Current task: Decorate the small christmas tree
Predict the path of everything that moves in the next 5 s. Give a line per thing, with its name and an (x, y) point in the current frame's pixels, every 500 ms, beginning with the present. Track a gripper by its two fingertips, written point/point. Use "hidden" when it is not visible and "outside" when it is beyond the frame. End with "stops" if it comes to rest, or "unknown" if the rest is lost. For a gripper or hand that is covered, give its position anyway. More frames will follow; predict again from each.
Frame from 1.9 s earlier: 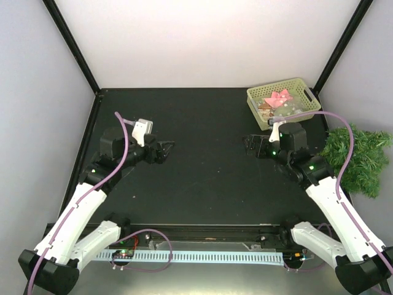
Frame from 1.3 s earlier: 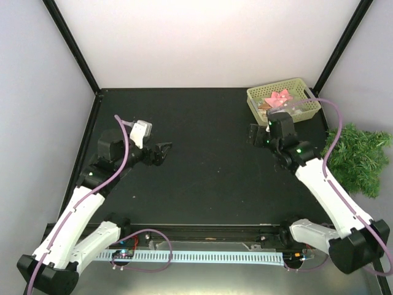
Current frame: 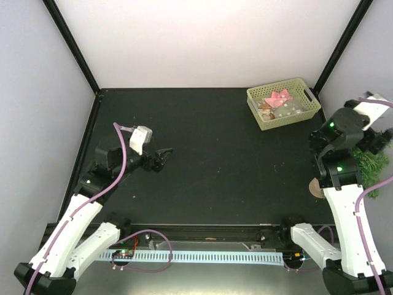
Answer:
small green christmas tree: (352, 160) (352, 160) (342, 153) (286, 127) (205, 117) (174, 112) (168, 113) stops
robot's left gripper: (153, 139)/(172, 150) (155, 140)/(174, 151) (155, 140)/(174, 151) (148, 137)/(168, 149) (136, 136)/(159, 146) stops
robot's right gripper: (373, 106)/outside (381, 118)/outside (376, 120)/(376, 120) (300, 85)/(301, 85) (209, 75)/(209, 75) (164, 79)/(164, 79) (163, 77)/(163, 76) (159, 82)/(170, 76) (218, 91)/(235, 88) (270, 106)/(278, 112) (276, 110)/(281, 121)

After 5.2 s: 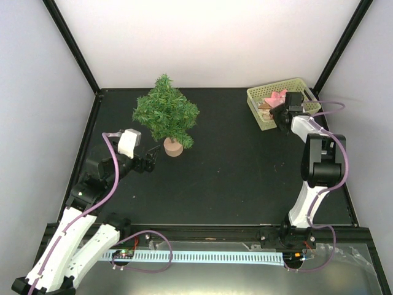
light green plastic basket of ornaments: (283, 104) (280, 103) (269, 115) (265, 134) (265, 138) (266, 139) (270, 142) stops
string lights with white bulbs: hidden hidden (270, 120) (271, 133) (271, 137) (271, 138) (274, 141) stops
robot's right gripper: (274, 111)/(279, 121) (275, 119)/(277, 122) (274, 134)/(277, 136) (283, 162)/(289, 164) (252, 127)/(261, 130) (236, 133)/(244, 135) (245, 154)/(250, 154) (254, 134)/(264, 134) (258, 133)/(269, 133) stops

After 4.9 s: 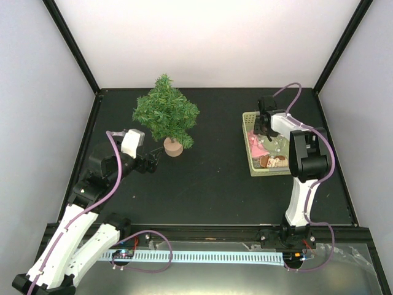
string lights with white bulbs: (274, 143) (274, 143) (274, 141) (276, 128) (285, 102) (269, 101) (231, 126) (199, 172) (191, 183) stops
robot's left gripper: (141, 138)/(163, 149) (141, 138)/(163, 149) (141, 138)/(163, 149) (142, 138)/(164, 150) (150, 139)/(169, 151) (155, 136)/(171, 150) (163, 136)/(175, 151) (161, 140)/(174, 152) (158, 150)/(173, 156) (159, 166)/(174, 166) (161, 171)/(174, 170)
robot's right gripper: (259, 130)/(270, 132) (261, 132)/(267, 132) (266, 131)/(267, 131) (285, 106)/(285, 106) (311, 57)/(311, 57) (298, 33)/(298, 33) (212, 83)/(212, 83) (180, 143)/(189, 139) (219, 154)/(228, 144) (234, 164)/(238, 153) (237, 167)/(240, 155)

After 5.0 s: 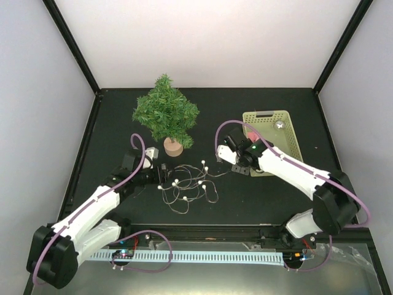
string lights with white bulbs: (191, 183) (192, 183) (194, 182) (203, 180) (204, 180) (204, 180) (205, 179) (205, 179) (205, 179) (204, 179) (201, 178)
robot's left gripper: (161, 172)/(174, 171) (162, 180)/(174, 178) (163, 180)/(173, 178) (166, 180)/(175, 179) (172, 183)/(181, 182) (178, 182)/(181, 181) (178, 177)/(178, 177) (171, 178)/(177, 177) (168, 181)/(174, 180) (169, 181)/(175, 180) (174, 176)/(182, 176)
robot's right gripper: (237, 167)/(240, 155) (242, 174)/(244, 162) (244, 155)/(244, 154) (241, 139)/(241, 139) (234, 152)/(234, 152) (233, 156)/(237, 147) (215, 160)/(222, 151) (189, 187)/(194, 179) (187, 199)/(190, 192) (188, 197)/(190, 193) (192, 174)/(192, 174)

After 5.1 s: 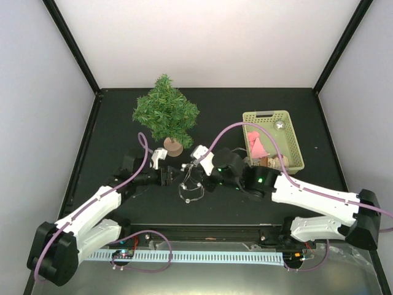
string lights with white bulbs: (200, 178) (202, 179) (208, 176) (211, 176) (214, 169) (217, 164) (217, 162) (216, 159) (213, 163) (209, 170) (208, 175)
robot's left gripper: (176, 173)/(183, 174) (184, 173)/(189, 176) (189, 175)/(194, 181) (200, 187)/(206, 193) (201, 183)/(201, 183) (175, 161)/(175, 161) (156, 156)/(156, 156) (155, 163)/(155, 163) (155, 162)/(156, 162) (151, 162)/(155, 163) (153, 157)/(166, 166)
robot's right gripper: (193, 168)/(193, 168) (202, 152)/(202, 152) (212, 141)/(212, 141) (213, 142)/(213, 142) (223, 137)/(223, 137) (250, 126)/(250, 126) (254, 111)/(254, 111) (242, 95)/(242, 95) (230, 91)/(230, 91) (189, 117)/(189, 117) (180, 140)/(180, 140)

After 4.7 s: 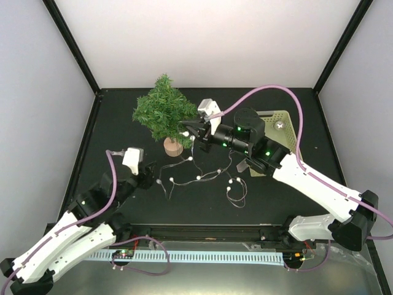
string lights with white bulbs: (207, 173) (208, 178) (201, 183) (201, 183) (195, 182) (189, 181) (186, 181) (185, 181) (186, 180) (187, 175) (188, 176)
robot's left gripper: (143, 160)/(156, 163) (163, 157)/(174, 170) (170, 158)/(177, 172) (176, 167)/(177, 167) (163, 158)/(163, 158) (138, 146)/(138, 146) (132, 143)/(132, 143) (131, 143)/(131, 143) (130, 144)/(130, 144) (133, 146)/(133, 146) (134, 148)/(134, 148)
robot's right gripper: (183, 123)/(183, 123) (179, 153)/(179, 153) (179, 164)/(179, 164) (179, 168)/(179, 166) (211, 161)/(216, 157) (232, 174)/(238, 173) (236, 180)/(241, 178) (236, 184)/(241, 183) (238, 181)/(238, 181) (240, 132)/(240, 132) (206, 93)/(208, 91)

